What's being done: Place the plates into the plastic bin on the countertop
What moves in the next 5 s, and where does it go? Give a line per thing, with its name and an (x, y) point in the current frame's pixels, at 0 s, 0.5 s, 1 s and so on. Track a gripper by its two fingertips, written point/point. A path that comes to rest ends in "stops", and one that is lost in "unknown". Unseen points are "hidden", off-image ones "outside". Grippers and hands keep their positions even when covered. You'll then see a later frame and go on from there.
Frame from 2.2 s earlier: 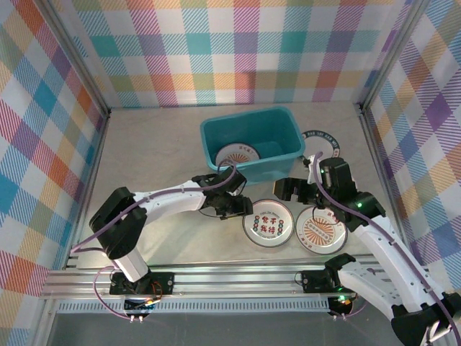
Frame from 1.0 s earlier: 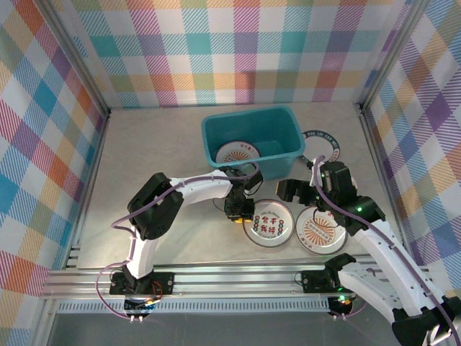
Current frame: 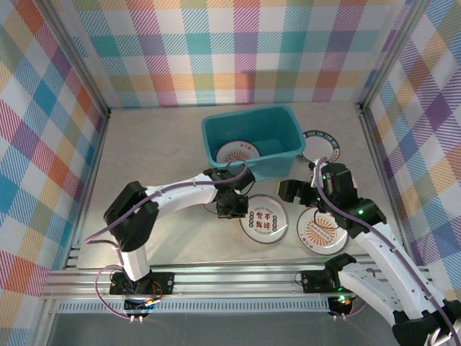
white plate with red characters: (264, 219) (259, 213) (256, 213) (257, 209) (259, 205) (257, 202) (254, 195) (249, 166) (243, 138) (242, 124) (241, 138)
robot's left gripper: (239, 217)/(240, 217) (239, 211)/(239, 211) (236, 211)/(236, 211) (235, 206)/(235, 206) (235, 204)/(235, 204) (232, 204)/(232, 204) (225, 204)/(230, 203) (202, 177)/(220, 172) (190, 158)/(207, 149) (200, 151)/(213, 145) (201, 151)/(213, 146)
robot's right gripper: (281, 187)/(303, 190) (277, 195)/(298, 198) (269, 210)/(288, 212) (271, 214)/(286, 215) (273, 209)/(283, 211) (277, 206)/(279, 207) (277, 201)/(278, 201) (279, 184)/(279, 184) (268, 139)/(269, 139) (264, 124)/(264, 124) (263, 135)/(263, 136)

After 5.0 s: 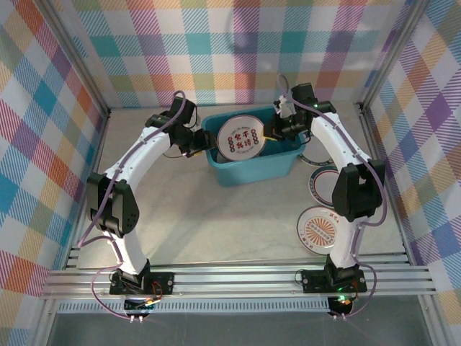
white plate with red characters: (241, 138) (239, 150) (241, 153) (242, 156) (239, 157) stops
robot's left gripper: (201, 151)/(213, 146) (194, 148)/(206, 143) (190, 150)/(203, 144) (189, 151)/(202, 144) (188, 150)/(201, 143) (191, 152)/(204, 146) (202, 166)/(216, 163) (198, 166)/(214, 163) (194, 163)/(210, 161) (190, 167)/(206, 164) (190, 167)/(206, 163)
robot's right gripper: (263, 136)/(263, 136) (259, 147)/(259, 147) (255, 151)/(259, 153) (248, 144)/(265, 149) (252, 128)/(273, 131) (294, 130)/(317, 134) (322, 182)/(340, 198) (342, 182)/(355, 203) (343, 186)/(353, 205) (343, 189)/(351, 204) (347, 197)/(350, 204)

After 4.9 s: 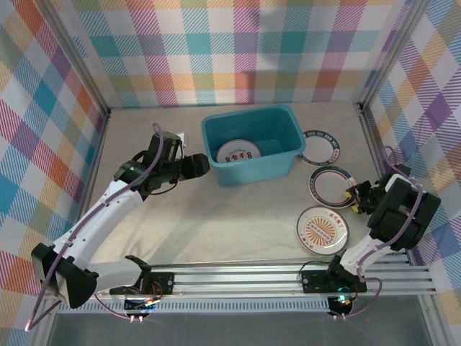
plate with green and red rings: (333, 187) (328, 176) (330, 174) (300, 134) (268, 108) (238, 137) (237, 143) (238, 148) (239, 152) stops
plate with lettered dark green rim: (318, 148) (310, 134) stops
robot's left gripper: (190, 167)/(206, 163) (189, 167)/(205, 162) (192, 164)/(208, 160) (193, 161)/(208, 156) (185, 164)/(201, 159) (186, 165)/(203, 162) (190, 158)/(207, 156) (192, 152)/(209, 149) stops
robot's right gripper: (346, 195)/(350, 204) (344, 189)/(345, 191) (346, 186)/(347, 186) (356, 158)/(357, 158) (286, 113)/(287, 113) (263, 137)/(263, 137) (258, 142)/(259, 142) (259, 146)/(259, 147) (259, 151)/(259, 151) (254, 145)/(268, 152) (256, 130)/(272, 137)

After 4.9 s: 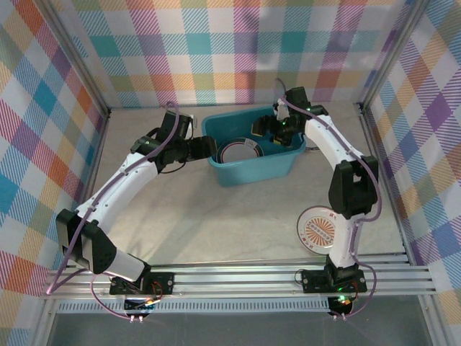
plate with lettered dark green rim: (310, 134) (310, 134) (310, 134) (310, 134) (310, 133) (305, 125) (298, 113) (292, 101) (268, 103) (249, 102) (245, 102)
robot's left gripper: (195, 151)/(212, 147) (198, 159)/(215, 155) (197, 162)/(214, 159) (187, 150)/(205, 146) (188, 151)/(206, 147) (188, 150)/(206, 146) (185, 153)/(203, 149) (187, 154)/(205, 149) (179, 152)/(198, 146) (181, 150)/(199, 144) (184, 138)/(202, 133)
robot's right gripper: (255, 133)/(271, 140) (286, 124)/(301, 133) (319, 152)/(329, 163) (318, 142)/(326, 152) (318, 140)/(323, 148) (319, 142)/(320, 144) (329, 141)/(329, 142) (341, 112)/(341, 113) (287, 112)/(287, 112) (270, 103)/(270, 103) (266, 106)/(266, 106)

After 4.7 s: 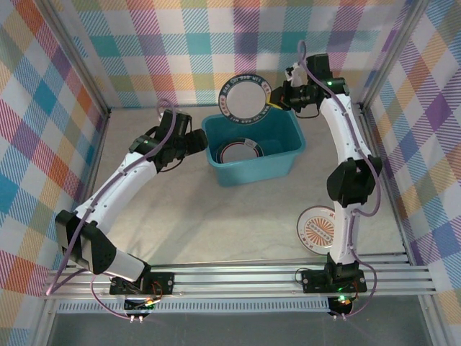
teal plastic bin: (254, 143) (254, 143) (254, 143) (254, 143) (255, 146) (257, 149) (258, 150) (259, 151) stops
plate with lettered dark green rim: (246, 99) (244, 105) (246, 119) (253, 124) (258, 134) (261, 146) (253, 152) (246, 159) (241, 161) stops
robot's left gripper: (183, 145)/(201, 139) (185, 132)/(203, 127) (194, 136)/(209, 132) (203, 142)/(210, 140) (209, 142)/(213, 141) (210, 144)/(213, 143) (209, 145)/(213, 144) (210, 145)/(214, 145) (210, 145)/(214, 145) (208, 146)/(212, 146) (208, 149)/(212, 148)
robot's right gripper: (268, 102)/(268, 102) (265, 108)/(265, 108) (268, 122)/(269, 122) (274, 125)/(274, 125) (281, 129)/(281, 129) (286, 146)/(286, 146) (275, 150)/(276, 150) (266, 159)/(266, 160) (256, 158)/(271, 162) (257, 141)/(279, 145) (325, 150)/(347, 166)

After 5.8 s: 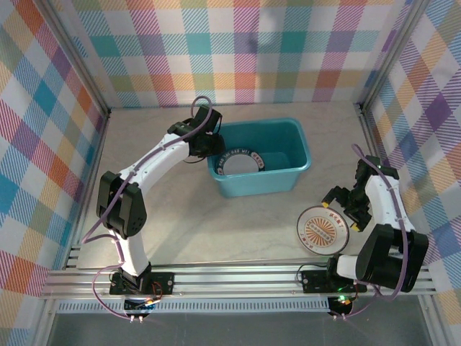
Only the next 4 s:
plate with orange sunburst: (322, 230) (322, 230) (322, 230) (320, 220) (320, 206) stops
robot's right gripper: (328, 207)/(351, 226) (326, 213)/(342, 228) (314, 216)/(326, 228) (313, 209)/(323, 220) (315, 183)/(326, 195) (320, 203)/(331, 216) (318, 213)/(328, 225) (321, 212)/(331, 224) (322, 221)/(330, 233)

